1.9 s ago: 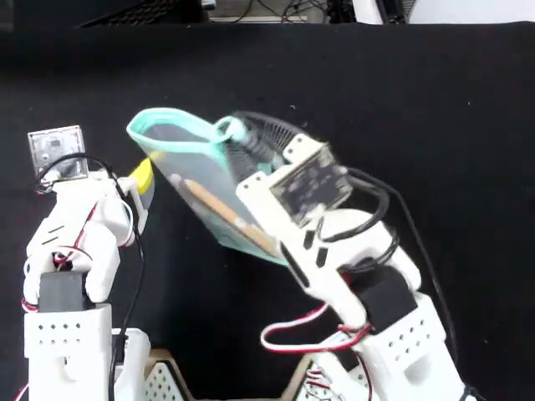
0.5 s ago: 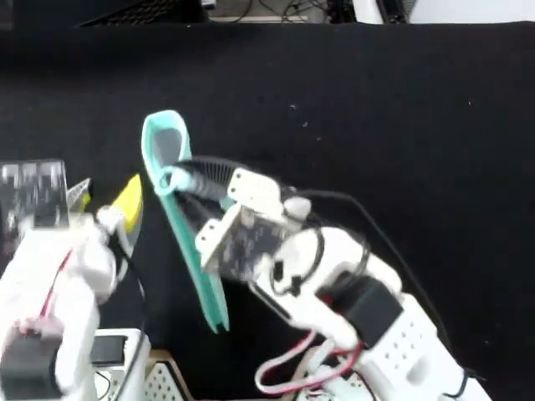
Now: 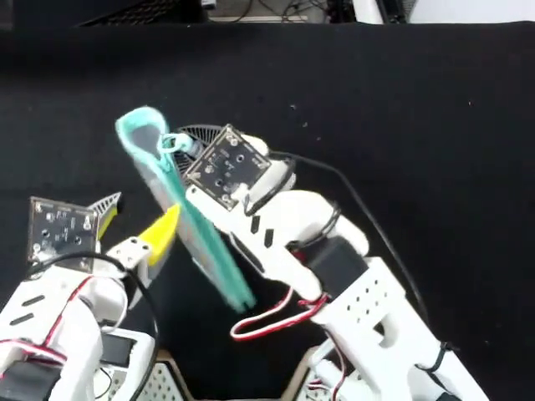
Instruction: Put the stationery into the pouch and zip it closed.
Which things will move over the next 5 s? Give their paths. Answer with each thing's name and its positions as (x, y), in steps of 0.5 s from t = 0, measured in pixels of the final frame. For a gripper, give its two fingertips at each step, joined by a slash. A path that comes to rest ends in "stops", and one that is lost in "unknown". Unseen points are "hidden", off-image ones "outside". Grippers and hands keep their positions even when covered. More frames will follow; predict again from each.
teal mesh zipper pouch: (184, 206) (181, 207) (181, 207) (184, 207) (182, 212) (185, 210) (182, 210) (177, 212) (162, 213) (157, 213) (157, 213)
left gripper: (120, 193)/(179, 204) (121, 197)/(188, 214) (129, 193)/(194, 213) (122, 194)/(190, 212) (129, 187)/(193, 206) (122, 172)/(187, 185) (129, 165)/(181, 174) (141, 161)/(177, 167) (147, 166)/(159, 172) (149, 171)/(161, 178) (150, 171)/(161, 178)
right gripper: (171, 146)/(178, 128) (171, 148)/(179, 130) (177, 155)/(184, 137) (185, 152)/(192, 135) (184, 169)/(190, 149) (183, 174)/(189, 153) (182, 174)/(188, 154) (182, 174)/(188, 154) (182, 176)/(188, 154) (185, 176)/(192, 152) (181, 181)/(189, 152)

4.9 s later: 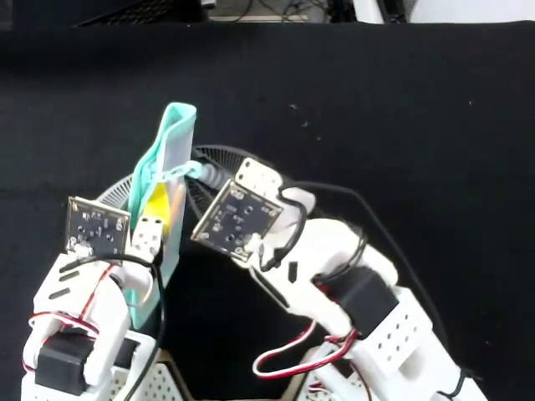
left gripper: (150, 171)/(161, 178) (150, 171)/(161, 178) (149, 173)/(160, 179) (149, 173)/(160, 179) (149, 173)/(160, 179) (149, 174)/(161, 180) (149, 174)/(161, 181) (146, 175)/(158, 180) (136, 169)/(148, 172) (140, 169)/(153, 173) (150, 171)/(161, 176)
right gripper: (185, 177)/(192, 147) (168, 195)/(177, 170) (167, 191)/(176, 171) (173, 185)/(190, 147) (171, 175)/(186, 146) (169, 178)/(184, 151) (168, 182)/(182, 155) (162, 194)/(173, 168) (158, 205)/(170, 177) (158, 203)/(168, 176) (166, 192)/(176, 168)

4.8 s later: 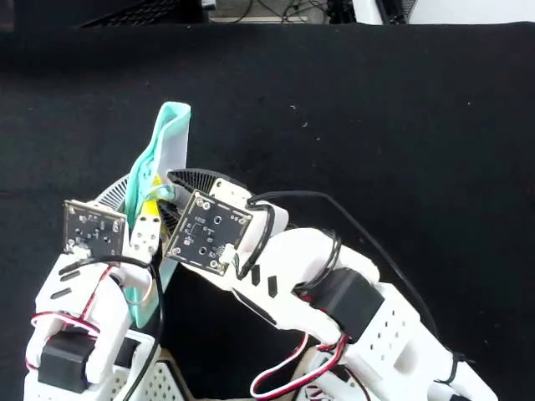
teal mesh zipper pouch: (154, 213) (162, 212) (171, 210) (177, 210) (175, 213) (174, 212) (178, 199) (185, 200) (178, 206) (172, 210) (172, 210)
left gripper: (145, 170)/(157, 175) (157, 172)/(167, 177) (168, 173)/(177, 180) (177, 174)/(185, 181) (175, 173)/(184, 178) (173, 173)/(182, 176) (172, 174)/(183, 179) (172, 174)/(195, 186) (163, 179)/(184, 189) (155, 182)/(171, 189) (155, 182)/(171, 189)
right gripper: (157, 200)/(167, 174) (180, 180)/(190, 158) (203, 159)/(212, 143) (220, 138)/(228, 126) (211, 115)/(218, 105) (204, 98)/(211, 89) (203, 115)/(212, 105) (181, 158)/(188, 147) (184, 177)/(191, 166) (189, 194)/(194, 184) (200, 187)/(209, 167)

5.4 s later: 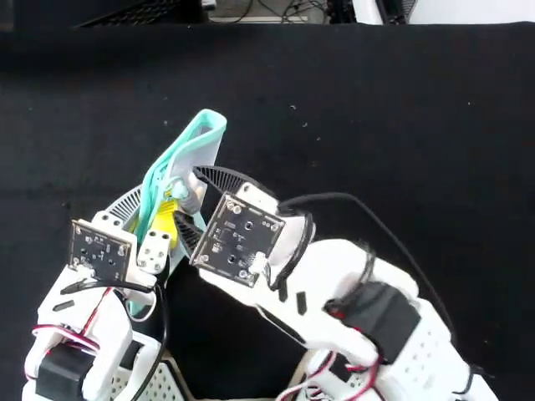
teal mesh zipper pouch: (172, 210) (172, 210) (171, 211) (170, 211) (170, 216) (170, 217) (173, 212) (181, 206) (182, 205) stops
left gripper: (155, 182)/(171, 189) (155, 182)/(170, 189) (155, 182)/(170, 189) (156, 180)/(169, 179) (162, 178)/(173, 179) (162, 176)/(173, 179) (162, 177)/(174, 182) (163, 180)/(183, 191) (163, 180)/(185, 193) (164, 180)/(185, 192) (165, 180)/(188, 187)
right gripper: (174, 211)/(193, 168) (168, 205)/(180, 176) (161, 198)/(167, 185) (178, 161)/(187, 145) (191, 135)/(200, 121) (190, 121)/(199, 106) (189, 137)/(196, 123) (188, 189)/(194, 179) (181, 196)/(198, 167) (174, 186)/(192, 155) (192, 162)/(203, 148)

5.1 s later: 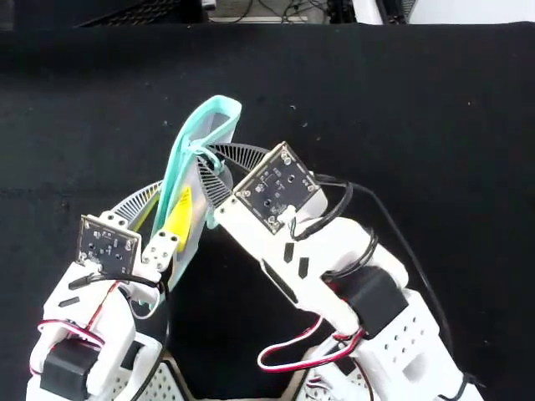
teal mesh zipper pouch: (185, 201) (179, 209) (176, 211) (174, 212) (172, 213) (170, 213) (169, 214) (167, 213) (166, 213) stops
left gripper: (166, 180)/(189, 186) (160, 186)/(184, 197) (157, 188)/(177, 197) (155, 189)/(170, 196) (153, 190)/(167, 196) (152, 190)/(165, 196) (150, 191)/(163, 196) (148, 191)/(161, 196) (145, 191)/(160, 196) stops
right gripper: (197, 157)/(206, 146) (181, 182)/(189, 171) (176, 190)/(184, 180) (175, 195)/(183, 184) (186, 177)/(193, 166) (200, 153)/(207, 142) (214, 129)/(222, 119) (197, 147)/(205, 133) (181, 165)/(188, 148) (164, 182)/(171, 163) (160, 180)/(173, 152)

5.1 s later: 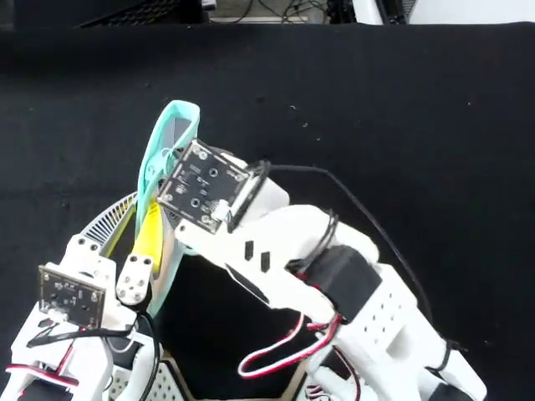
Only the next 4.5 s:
right gripper: (160, 180)/(174, 150) (166, 174)/(178, 149) (172, 169)/(183, 147) (177, 166)/(187, 147) (178, 165)/(190, 146) (176, 159)/(190, 135) (180, 164)/(190, 137) (185, 164)/(197, 135) (185, 164)/(196, 137) (185, 167)/(196, 144)

